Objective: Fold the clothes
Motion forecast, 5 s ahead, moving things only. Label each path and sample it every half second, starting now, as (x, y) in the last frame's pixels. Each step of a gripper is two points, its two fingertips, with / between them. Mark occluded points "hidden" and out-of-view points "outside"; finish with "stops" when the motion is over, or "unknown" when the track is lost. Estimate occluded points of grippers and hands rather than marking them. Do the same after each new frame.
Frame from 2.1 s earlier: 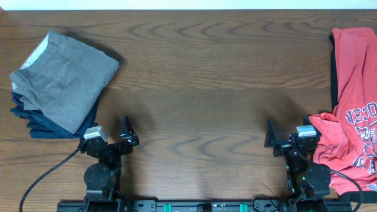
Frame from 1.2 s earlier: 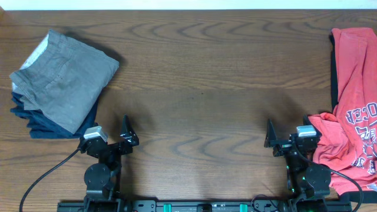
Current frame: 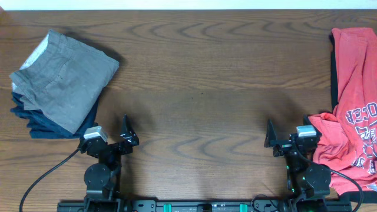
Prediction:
red soccer T-shirt: (353, 112) (353, 112) (353, 111) (353, 110) (353, 110) (353, 110) (353, 110) (348, 102) (335, 99) (327, 107) (327, 107)
black garment with white logo: (355, 121) (355, 121) (355, 121) (355, 121) (355, 121) (355, 121) (355, 121) (350, 123) (345, 125) stops
robot's left gripper: (97, 124)/(126, 117) (97, 124)/(126, 117) (104, 126)/(132, 120) (105, 134)/(134, 127) stops
robot's right gripper: (269, 120)/(302, 116) (269, 119)/(302, 116) (269, 120)/(300, 118) (273, 119)/(305, 121) (287, 118)/(317, 125) (306, 131)/(327, 140) (320, 136)/(322, 137) (331, 93)/(331, 93) (252, 80)/(254, 78) (231, 102)/(247, 99) (247, 128)/(267, 124)

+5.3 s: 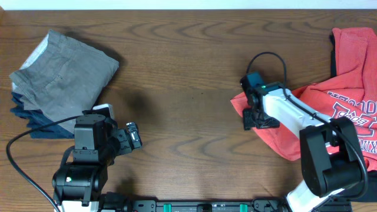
red soccer T-shirt: (326, 107) (333, 103) (303, 87) (274, 82) (266, 83) (264, 84) (261, 84) (261, 84) (256, 84) (211, 84) (196, 84)
black garment with white logo: (345, 125) (345, 125) (342, 126) (335, 127) (333, 128) (333, 128) (332, 128) (332, 128) (331, 128) (327, 128) (325, 128)
robot's left gripper: (107, 133)/(137, 126) (107, 133)/(137, 126) (107, 133)/(137, 126) (107, 133)/(137, 126) (107, 132)/(137, 124) (126, 120)/(148, 106) (177, 115)/(198, 105) (194, 102)/(204, 96) (188, 100)/(188, 99) (108, 77)/(120, 69) (161, 117)/(183, 108)
robot's right gripper: (251, 126)/(269, 125) (284, 117)/(284, 117) (244, 54)/(244, 54) (180, 65)/(180, 65) (176, 69)/(201, 60) (296, 85)/(328, 99) (312, 94)/(344, 111) (311, 97)/(343, 114) (311, 97)/(343, 114) (312, 100)/(337, 112) (311, 84)/(311, 84)

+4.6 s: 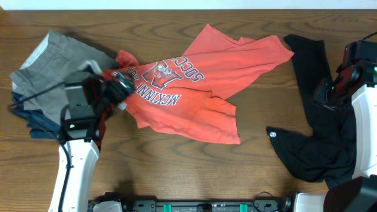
red soccer T-shirt: (196, 84) (196, 84) (196, 84) (195, 85) (193, 87) (192, 88) (192, 88) (191, 88) (185, 90) (183, 90) (196, 89)
black garment with white logo: (325, 128) (325, 128) (325, 128) (327, 134) (332, 148) (333, 154) stops
robot's left gripper: (118, 93)/(137, 78) (175, 121)/(197, 116) (203, 128)/(225, 126) (211, 141)/(212, 141) (178, 154)/(178, 154) (160, 146)/(175, 138) (174, 151)/(193, 143) (181, 158)/(182, 158) (167, 151)/(168, 150) (162, 152)/(163, 152) (155, 117)/(155, 117)
robot's right gripper: (320, 102)/(326, 105) (307, 82)/(307, 82) (296, 82)/(296, 82) (334, 87)/(338, 90) (360, 92)/(368, 104) (286, 77)/(302, 87) (278, 81)/(296, 91) (276, 80)/(295, 89) (264, 65)/(282, 73) (279, 62)/(279, 62) (310, 73)/(310, 73)

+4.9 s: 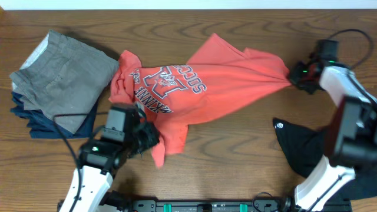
red soccer T-shirt: (190, 89) (222, 91) (232, 92) (228, 86) (225, 73) (222, 60) (225, 71) (227, 89) (226, 81) (226, 78) (226, 77)
robot's left gripper: (158, 130)/(159, 130) (146, 83)/(146, 83) (124, 57)/(125, 57) (146, 9)/(147, 9) outside (124, 46)/(125, 45) (134, 102)/(134, 102) (138, 154)/(139, 154) (139, 114)/(140, 114) (144, 94)/(144, 94) (143, 79)/(146, 77)
robot's right gripper: (296, 79)/(296, 79) (353, 59)/(353, 59) (371, 57)/(371, 57) (347, 18)/(347, 18) outside (352, 45)/(352, 45) (338, 111)/(338, 111) (339, 132)/(339, 132) (333, 105)/(333, 105) (328, 87)/(328, 87) (329, 84)/(329, 85)

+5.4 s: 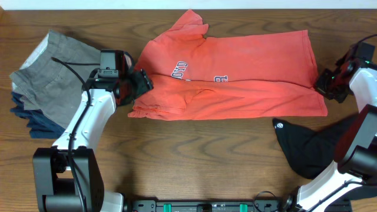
red soccer T-shirt: (226, 75) (226, 75) (226, 75) (226, 75) (225, 81) (224, 88) (225, 94) (225, 99) stops
robot's left gripper: (136, 92)/(152, 83) (130, 110)/(146, 101) (128, 114)/(145, 104) (128, 118)/(147, 108) (135, 116)/(136, 116) (126, 139)/(126, 138) (116, 133)/(129, 126) (109, 93)/(138, 84) (147, 51)/(174, 55) (161, 56)/(185, 63) (163, 51)/(184, 58)
robot's right gripper: (318, 90)/(319, 91) (319, 73)/(325, 77) (321, 108)/(328, 112) (319, 112)/(328, 119) (321, 115)/(321, 115) (329, 132)/(329, 132) (328, 137)/(329, 138) (333, 95)/(344, 107) (309, 90)/(322, 99) (311, 91)/(325, 100) (312, 92)/(326, 101)

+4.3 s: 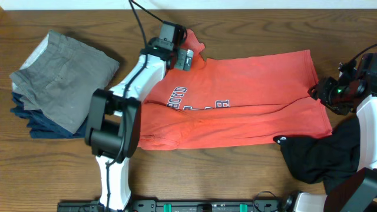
red soccer T-shirt: (225, 99) (225, 99) (225, 99) (225, 99) (225, 99) (225, 99) (226, 100) (226, 100) (226, 100) (226, 104) (226, 111)
robot's left gripper: (162, 53)/(186, 59) (162, 51)/(184, 58) (165, 47)/(185, 53) (172, 49)/(180, 51) (176, 53)/(177, 53) (171, 52)/(172, 52) (172, 65)/(173, 65) (172, 66)/(173, 66) (172, 67)/(173, 67) (166, 55)/(167, 55) (155, 89)/(156, 89)
robot's right gripper: (310, 91)/(323, 100) (312, 92)/(326, 101) (312, 92)/(326, 101) (313, 92)/(326, 100) (314, 92)/(325, 99) (314, 82)/(326, 88) (307, 63)/(320, 69) (298, 51)/(311, 56) (309, 57)/(309, 57) (314, 68)/(314, 68) (339, 95)/(339, 95)

